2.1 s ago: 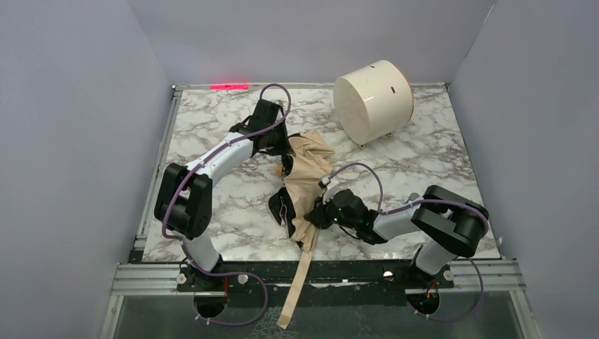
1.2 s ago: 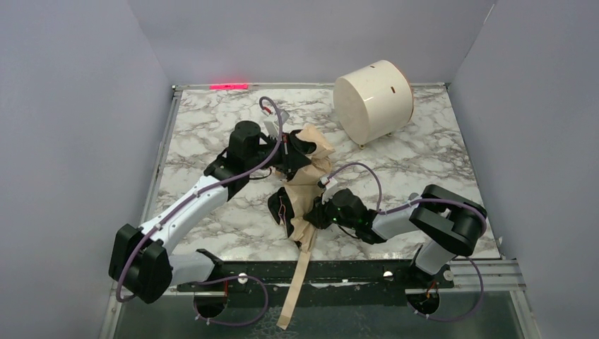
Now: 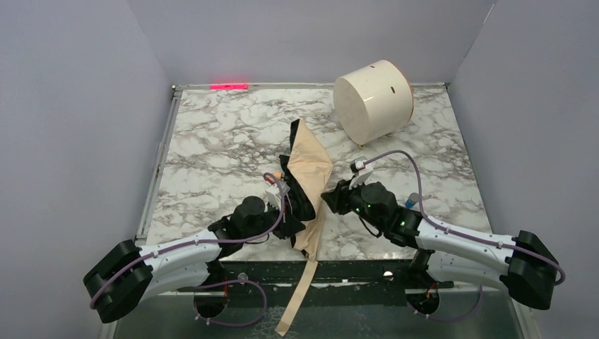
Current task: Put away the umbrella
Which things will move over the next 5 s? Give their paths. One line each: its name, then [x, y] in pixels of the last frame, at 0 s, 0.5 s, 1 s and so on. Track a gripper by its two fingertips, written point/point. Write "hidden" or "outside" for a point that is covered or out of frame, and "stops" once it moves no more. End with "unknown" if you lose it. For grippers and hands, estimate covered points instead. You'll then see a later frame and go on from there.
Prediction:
beige and black folding umbrella: [305, 188] [305, 189] [304, 191] [302, 192] [300, 192] [300, 192] [300, 192] [300, 194] [299, 197] [301, 202] [302, 204]
robot's left gripper: [306, 226]/[306, 226] [302, 232]/[305, 234] [301, 235]/[307, 238] [293, 199]/[308, 205] [269, 135]/[292, 131] [287, 125]/[306, 118] [295, 138]/[307, 134] [306, 133]/[306, 133] [311, 150]/[311, 150] [304, 205]/[304, 205] [305, 223]/[305, 223]
robot's right gripper: [322, 194]/[329, 191] [311, 196]/[316, 193] [303, 208]/[308, 206] [303, 214]/[307, 212] [302, 214]/[306, 212] [302, 214]/[306, 212] [302, 214]/[306, 212] [301, 214]/[305, 212] [299, 212]/[303, 210] [302, 216]/[310, 212] [319, 209]/[326, 206]

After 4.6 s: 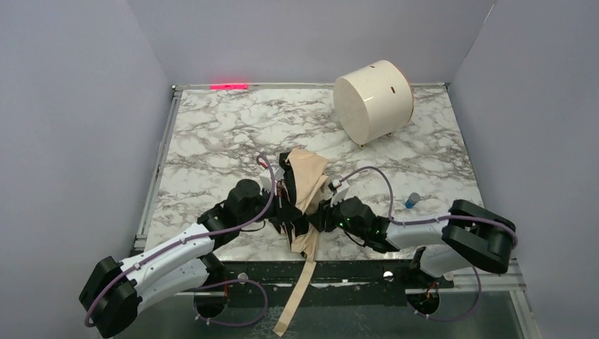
robot's left gripper: [303, 212]/[303, 212] [306, 228]/[306, 228] [298, 241]/[298, 241] [301, 240]/[301, 240] [292, 226]/[303, 229] [277, 165]/[294, 162] [290, 148]/[305, 146] [293, 154]/[308, 152] [299, 156]/[312, 153] [307, 152]/[311, 151] [308, 141]/[308, 141]
robot's right gripper: [307, 216]/[314, 212] [320, 208]/[326, 205] [306, 207]/[310, 205] [300, 215]/[304, 214] stops

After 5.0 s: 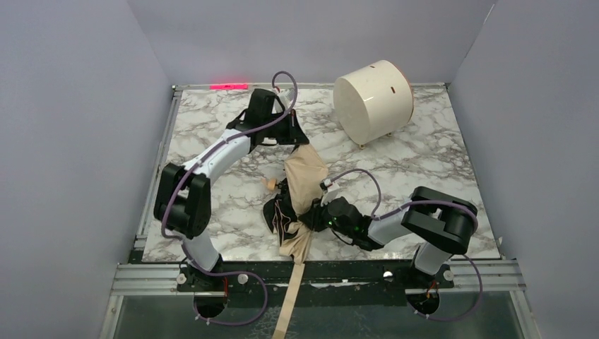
beige and black folding umbrella: [297, 203] [296, 209] [295, 214] stops
robot's left gripper: [308, 140]/[308, 140] [301, 176]/[301, 176] [300, 222]/[300, 222] [297, 221]/[297, 221] [298, 221]/[298, 221] [297, 222]/[297, 222] [292, 213]/[300, 215] [297, 177]/[313, 175] [297, 186]/[315, 184] [304, 188]/[313, 188] [305, 180]/[305, 180]
robot's right gripper: [299, 217]/[302, 216] [297, 214]/[300, 213] [302, 216]/[307, 214] [313, 214]/[321, 212] [308, 207]/[318, 207] [302, 209]/[311, 209] [305, 209]/[305, 209] stops

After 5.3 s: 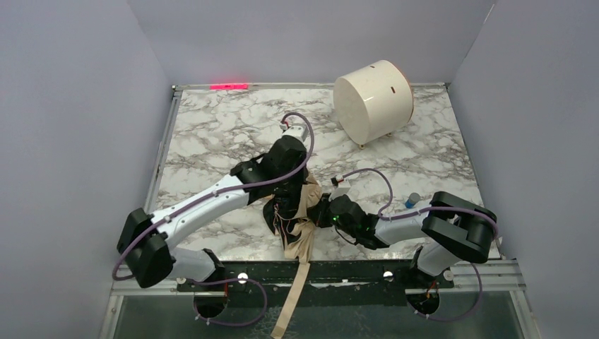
robot's left gripper: [308, 173]/[308, 173] [301, 195]/[305, 196] [301, 171]/[323, 175] [300, 179]/[321, 182] [305, 176]/[306, 176] [305, 185]/[305, 185] [297, 225]/[297, 225] [297, 235]/[297, 235] stops
robot's right gripper: [306, 212]/[307, 212] [306, 212]/[307, 212] [306, 212]/[307, 212] [306, 212]/[307, 212] [306, 212]/[307, 212] [306, 212]/[307, 212] [307, 213]/[311, 212] [309, 210]/[311, 209] [291, 214]/[294, 213] [294, 200]/[296, 199] [291, 209]/[292, 208]

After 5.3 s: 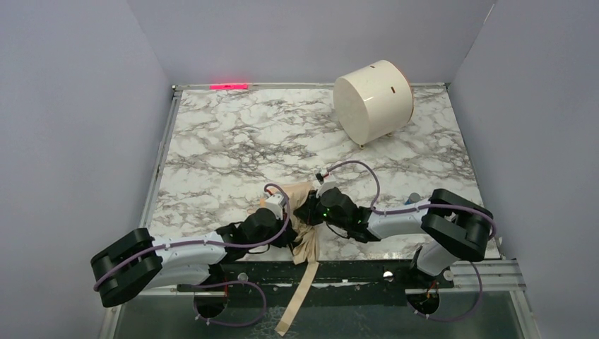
beige and black folding umbrella: [294, 221] [295, 220] [296, 220] [297, 220] [300, 221] [306, 222] [311, 223] [307, 210] [298, 199] [294, 194] [293, 192]
robot's left gripper: [298, 234]/[298, 234] [289, 209]/[304, 214] [273, 171]/[293, 180] [285, 184]/[299, 199] [288, 196]/[300, 210] [296, 198]/[307, 212] [303, 206]/[306, 212] [298, 194]/[301, 200] [288, 177]/[290, 184] [290, 172]/[290, 178] [293, 173]/[292, 179]
robot's right gripper: [295, 211]/[296, 211] [298, 213]/[299, 213] [299, 214]/[300, 213] [299, 214]/[299, 214] [301, 216]/[302, 216] [307, 210]/[308, 210] [310, 209]/[311, 209] [327, 208]/[333, 209] [335, 193]/[347, 194] [323, 177]/[338, 171] [303, 170]/[315, 159]

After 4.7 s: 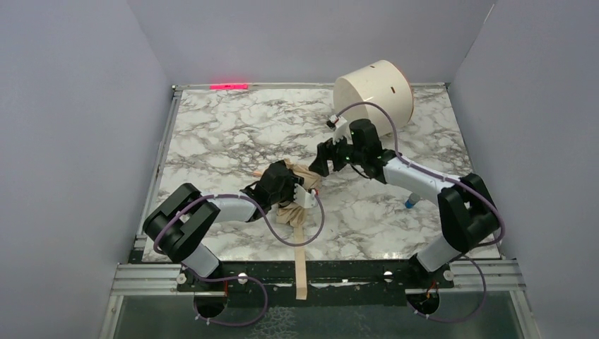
robot's left gripper: [292, 172]/[291, 179] [293, 173]/[292, 179] [293, 175]/[292, 181] [291, 158]/[294, 181] [263, 140]/[283, 163] [257, 154]/[282, 162] [251, 151]/[277, 150] [268, 171]/[286, 170] [271, 184]/[286, 182] [279, 180]/[285, 179] [294, 162]/[294, 162]
robot's right gripper: [310, 168]/[323, 158] [301, 179]/[312, 169] [301, 185]/[307, 179] [303, 184]/[307, 179] [302, 185]/[305, 177] [301, 183]/[304, 175] [304, 187]/[305, 177] [304, 191]/[305, 183] stops

